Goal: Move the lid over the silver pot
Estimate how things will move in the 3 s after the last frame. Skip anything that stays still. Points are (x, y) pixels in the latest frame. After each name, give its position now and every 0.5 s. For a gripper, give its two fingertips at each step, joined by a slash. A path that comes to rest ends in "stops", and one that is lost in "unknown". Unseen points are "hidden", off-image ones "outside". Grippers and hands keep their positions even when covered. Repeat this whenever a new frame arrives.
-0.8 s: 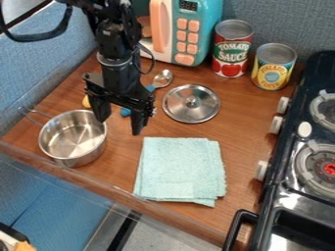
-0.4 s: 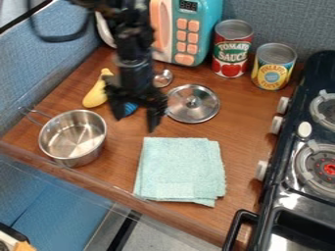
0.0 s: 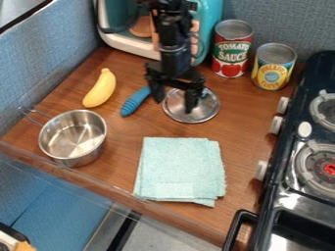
silver pot lid: (191, 104) (194, 104) (197, 104) (195, 104) (163, 96) (116, 111) (78, 133)
black robot gripper: (159, 103)/(188, 113) (175, 103)/(195, 110) (192, 104)/(201, 107) (191, 102)/(201, 107) (158, 95)/(169, 99) (110, 109)/(122, 113) (70, 129)/(83, 133)

